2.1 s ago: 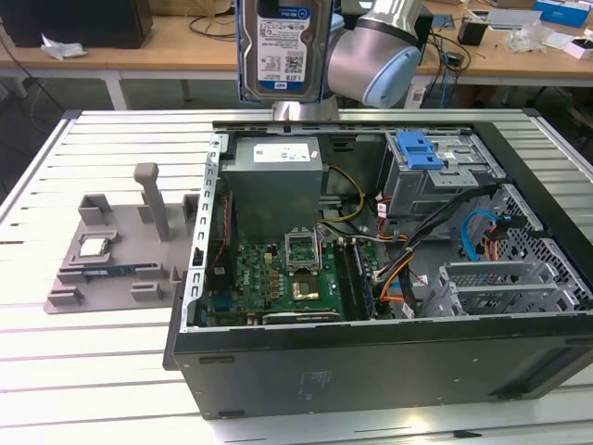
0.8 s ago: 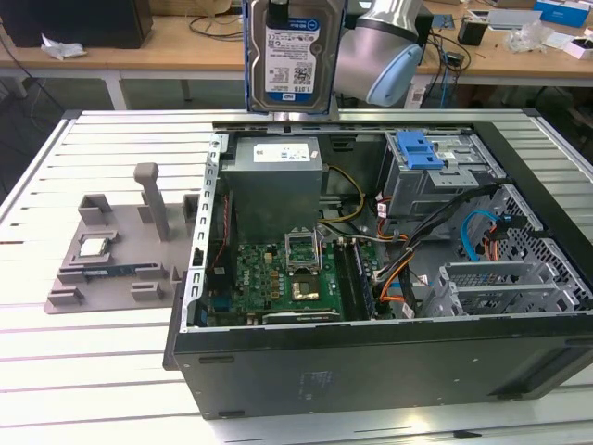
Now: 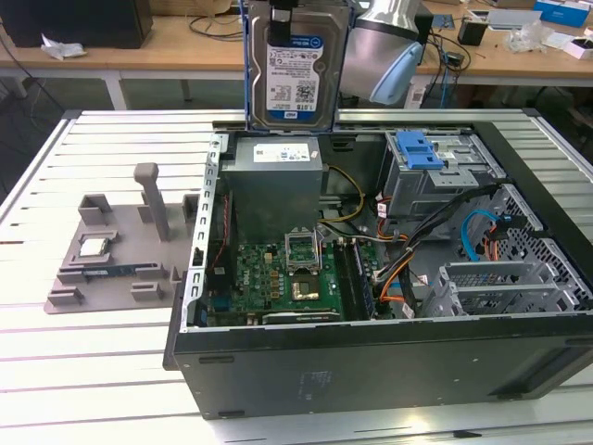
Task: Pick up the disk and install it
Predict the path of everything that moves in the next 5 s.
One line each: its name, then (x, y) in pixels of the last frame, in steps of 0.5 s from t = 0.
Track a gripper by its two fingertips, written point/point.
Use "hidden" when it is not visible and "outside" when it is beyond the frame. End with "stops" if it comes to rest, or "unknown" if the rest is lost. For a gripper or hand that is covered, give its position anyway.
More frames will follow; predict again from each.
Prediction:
hard disk in blue caddy: (296, 66) (297, 72) (297, 78) (299, 83) (300, 89) (302, 95) (303, 101) (304, 107) (305, 113) (306, 119) (307, 125)
black two-finger gripper: (280, 44)/(280, 34) (280, 50)/(280, 40) (281, 56)/(281, 46) (281, 63)/(281, 52) (282, 69)/(282, 58) (283, 76)/(283, 65) (284, 82)/(284, 70) (285, 88)/(285, 76) (286, 94)/(286, 82) (287, 101)/(287, 88) (289, 107)/(288, 95)

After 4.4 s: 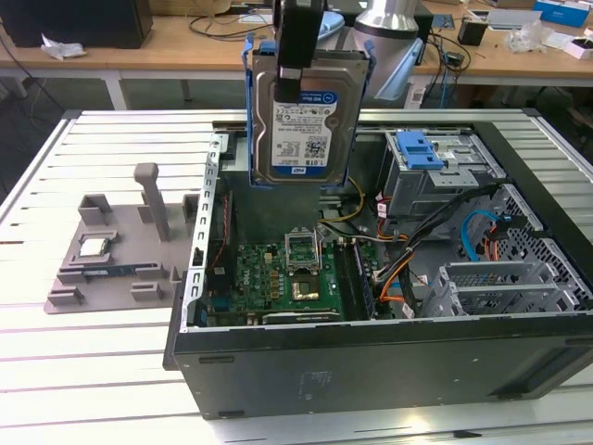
hard disk in blue caddy: (306, 118) (307, 124) (309, 131) (310, 137) (311, 143) (312, 148) (314, 153) (315, 159) (316, 165) (318, 172) (320, 179)
black two-finger gripper: (287, 99)/(286, 87) (288, 106)/(287, 94) (289, 113)/(288, 100) (290, 119)/(290, 106) (292, 125)/(291, 112) (293, 131)/(292, 118) (294, 137)/(293, 123) (295, 143)/(294, 129) (297, 149)/(295, 135) (299, 157)/(297, 143) (300, 165)/(298, 150)

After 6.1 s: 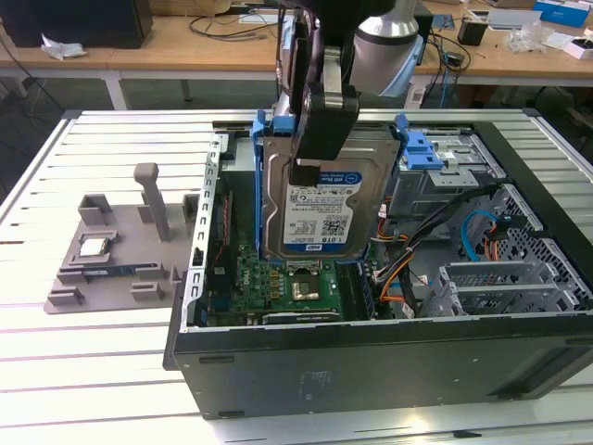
hard disk in blue caddy: (324, 195) (330, 200) (336, 204) (342, 209) (348, 214) (362, 211) (388, 203) (421, 196) (458, 195) (476, 195) (492, 197)
black two-finger gripper: (304, 183)/(302, 167) (310, 188)/(308, 172) (316, 194)/(313, 177) (322, 200)/(318, 183) (328, 205)/(324, 188) (343, 203)/(338, 185) (372, 195)/(366, 177) (409, 188)/(401, 171) (453, 187)/(443, 171) (474, 187)/(463, 171) (492, 189)/(481, 172)

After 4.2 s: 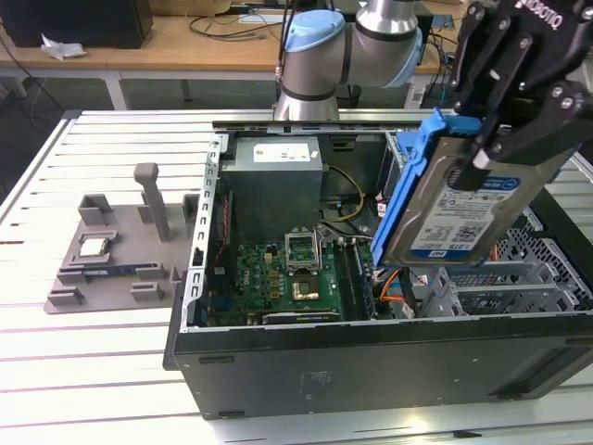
hard disk in blue caddy: (468, 195) (482, 196) (499, 197) (512, 199) (523, 201) (534, 203) (545, 206) (545, 206) (546, 206) (546, 208) (542, 212)
black two-finger gripper: (464, 187)/(453, 171) (481, 188)/(470, 171) (500, 189)/(488, 173) (517, 191)/(505, 175) (533, 194)/(520, 177) (549, 196)/(535, 179) (564, 198)/(549, 182) (565, 199)/(550, 182) (566, 199)/(551, 182) (565, 200)/(551, 184) (561, 206)/(547, 189)

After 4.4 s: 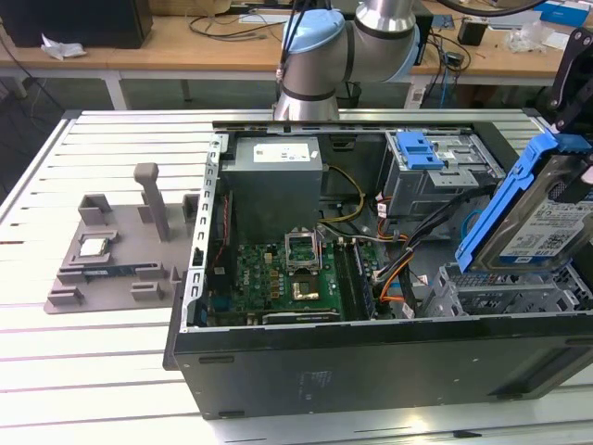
hard disk in blue caddy: (547, 207) (543, 211) (539, 216) (535, 221) (530, 227) (523, 235) (517, 243) (513, 247) (510, 250) (506, 256) (500, 265)
black two-finger gripper: (566, 199)/(551, 183) (562, 205)/(547, 188) (557, 210)/(544, 194) (553, 216)/(540, 199) (547, 224)/(534, 207) (539, 234)/(527, 217) (530, 244)/(519, 228) (525, 251)/(514, 234) (522, 255)/(511, 239) (520, 256)/(509, 239) (521, 253)/(508, 235)

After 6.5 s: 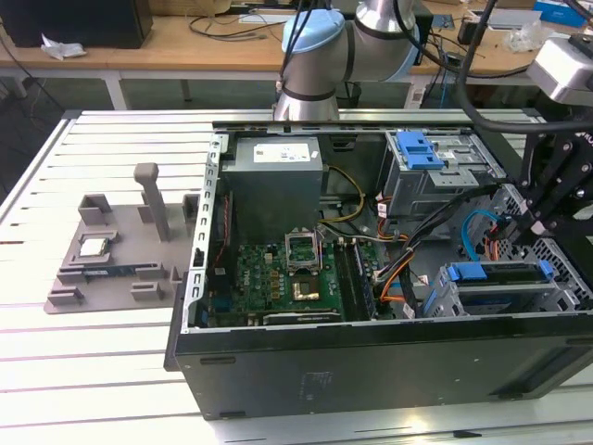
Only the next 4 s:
black two-finger gripper: (523, 243)/(505, 222) (527, 241)/(508, 221) (531, 239)/(511, 220) (535, 237)/(514, 220) (539, 235)/(516, 219) (532, 230)/(510, 216) (526, 228)/(504, 215) stops

